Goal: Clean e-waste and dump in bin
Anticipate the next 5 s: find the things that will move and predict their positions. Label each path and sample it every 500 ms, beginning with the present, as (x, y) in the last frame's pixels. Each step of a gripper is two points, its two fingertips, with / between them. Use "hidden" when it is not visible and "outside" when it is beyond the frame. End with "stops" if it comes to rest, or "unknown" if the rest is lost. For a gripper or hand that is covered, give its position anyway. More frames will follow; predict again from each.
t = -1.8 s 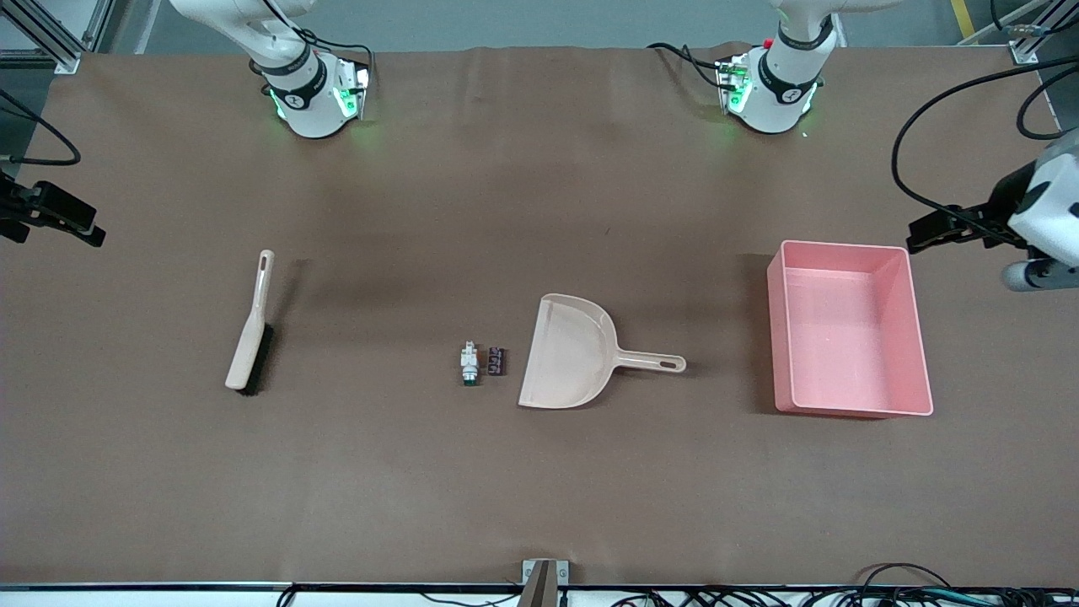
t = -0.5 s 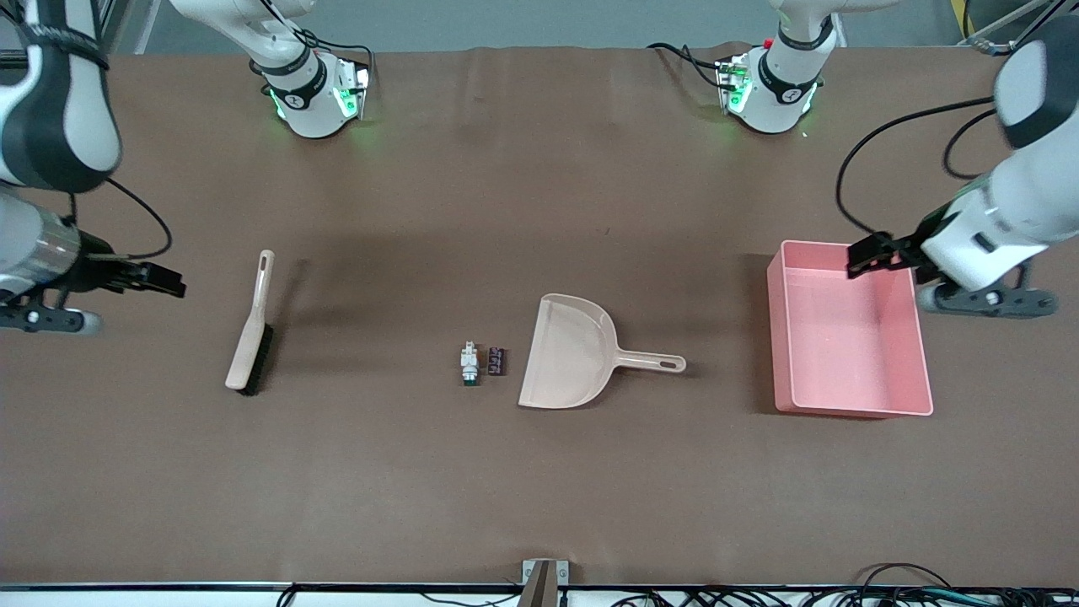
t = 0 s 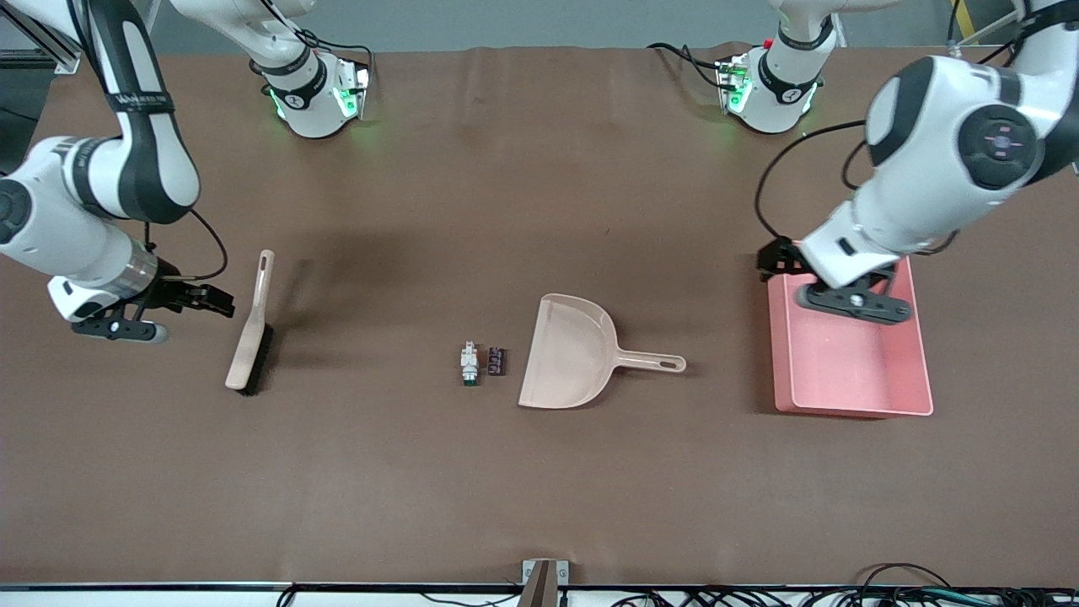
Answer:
beige hand brush: (253, 327) (253, 327) (253, 327) (253, 327) (253, 327) (256, 328) (266, 330) (276, 332) (308, 327) (370, 314) (412, 318)
robot's left gripper: (762, 279)/(820, 291) (691, 305)/(742, 319) (691, 322)/(729, 357) (686, 329)/(696, 372) (692, 339)/(689, 382) (673, 331)/(671, 376) (646, 337)/(643, 380) (640, 337)/(637, 380) (629, 337)/(626, 377) stops
robot's right gripper: (182, 308)/(229, 312) (214, 322)/(257, 328) (228, 320)/(269, 325) (243, 321)/(275, 324) (242, 321)/(272, 324) (248, 322)/(265, 324) (247, 324)/(264, 326) (267, 328)/(284, 330) (299, 322)/(317, 325) (366, 308)/(383, 311) (415, 309)/(432, 312)

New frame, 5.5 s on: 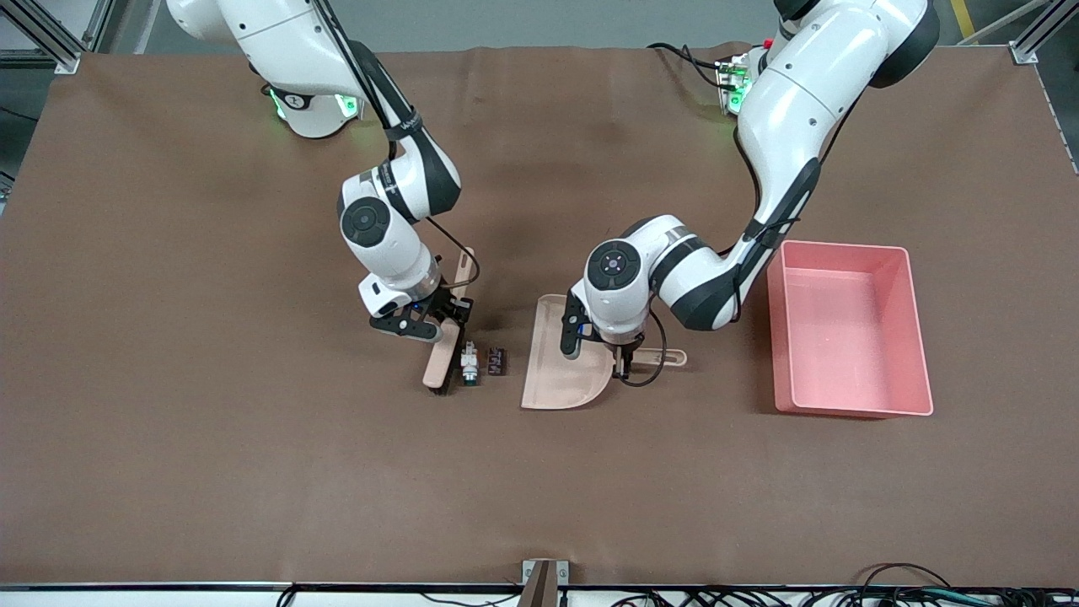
beige hand brush: (452, 325) (482, 322) (513, 319) (525, 309) (501, 315) (409, 339) (300, 343) (244, 332) (241, 329) (253, 326) (257, 325)
beige dustpan: (583, 352) (582, 353) (582, 354) (582, 355) (582, 356) (580, 360) (587, 368) (657, 362) (800, 341) (902, 323) (911, 324)
white and green push-button switch: (470, 363) (496, 363) (521, 363) (539, 358) (550, 356) (547, 360) (551, 368) (618, 363) (760, 342) (860, 325) (869, 326)
dark capacitor: (496, 361) (516, 363) (536, 366) (567, 375) (584, 380) (583, 382) (595, 391) (662, 388) (804, 373) (904, 357) (891, 344)
robot's left gripper: (625, 350)/(624, 369) (624, 353)/(623, 369) (623, 353)/(622, 369) (625, 355)/(623, 371) (626, 355)/(624, 371) (622, 353)/(621, 369) (621, 354)/(624, 371) (693, 353)/(696, 372) (850, 339)/(851, 359) (964, 320)/(966, 339) (967, 323)/(968, 341)
robot's right gripper: (445, 319)/(462, 322) (468, 321)/(485, 324) (506, 312)/(523, 314) (540, 293)/(558, 296) (505, 307)/(522, 310) (404, 337)/(423, 340) (285, 341)/(305, 343) (230, 321)/(249, 322) (235, 325)/(253, 326) (245, 320)/(262, 322) (251, 319)/(268, 321)

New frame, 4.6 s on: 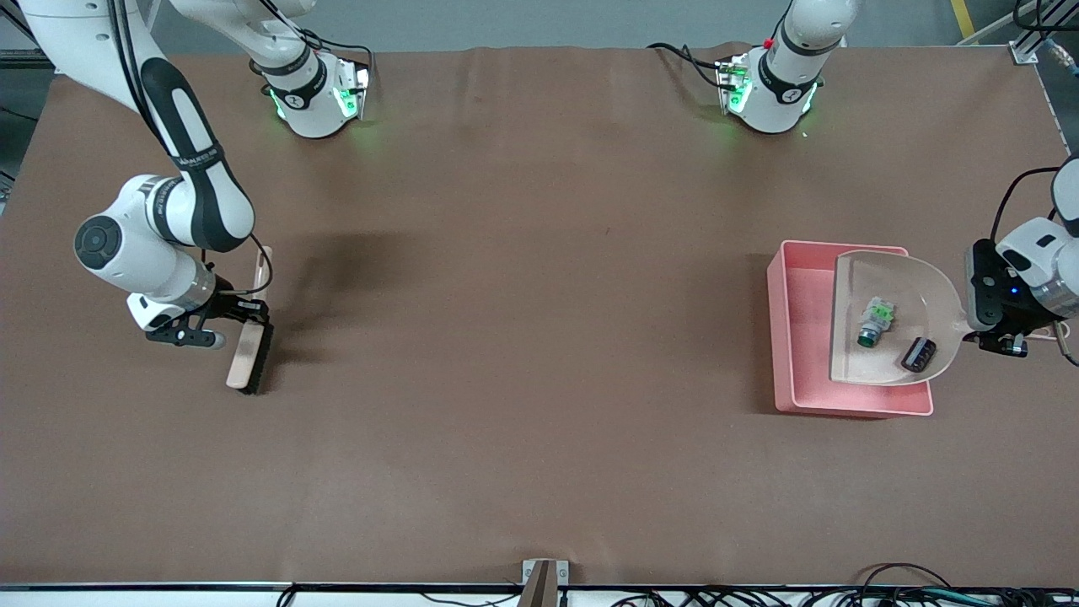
beige dustpan: (917, 320) (909, 325) (914, 331) (892, 330) (770, 322) (631, 340) (601, 347) (586, 352) stops
white and green push-button switch: (875, 322) (867, 327) (807, 342) (794, 342) hidden (792, 342) stops
dark capacitor: (919, 354) (884, 341) (842, 342) (806, 352) hidden (804, 352) stops
robot's left gripper: (969, 320)/(970, 339) (969, 322)/(969, 341) (975, 325)/(976, 344) (975, 322)/(976, 342) (817, 313)/(819, 332) (646, 327)/(648, 343) (630, 336)/(631, 352) (627, 345)/(627, 366) (672, 333)/(688, 379) (714, 276)/(767, 306) (909, 218)/(988, 223)
robot's right gripper: (247, 319)/(264, 321) (251, 320)/(268, 321) (234, 319)/(268, 322) (177, 311)/(224, 313) (103, 275)/(159, 276) (29, 229)/(92, 232) (26, 229)/(95, 231) (6, 229)/(78, 233) (10, 229)/(81, 231) (1, 228)/(75, 231) outside/(73, 232)

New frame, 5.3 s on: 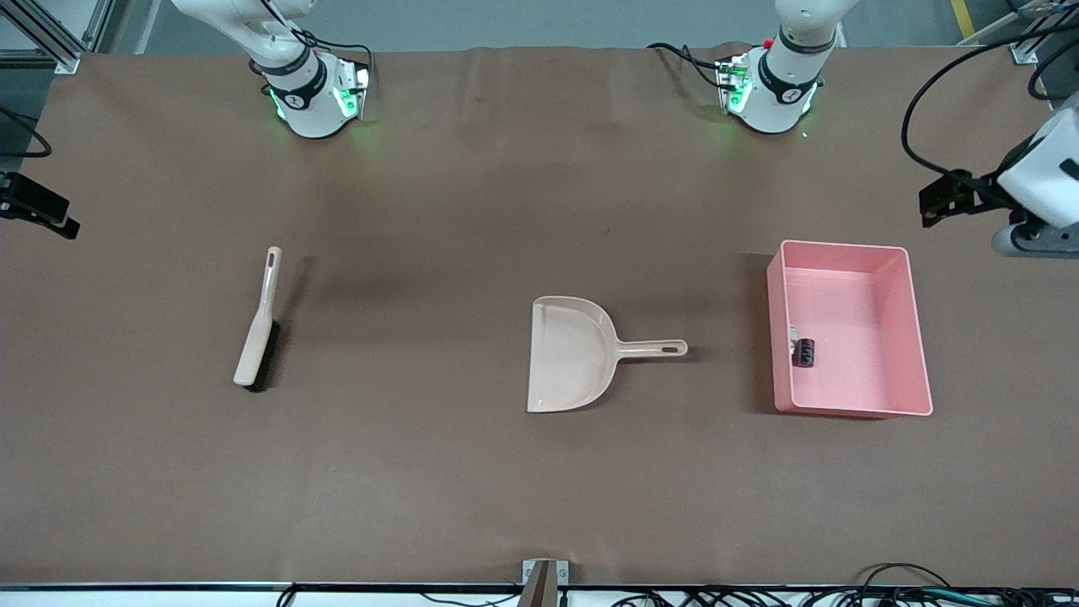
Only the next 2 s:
robot's left gripper: (927, 221)/(1008, 222) (949, 240)/(1022, 239) (941, 231)/(1012, 229) (925, 231)/(997, 230) (932, 246)/(1002, 244)

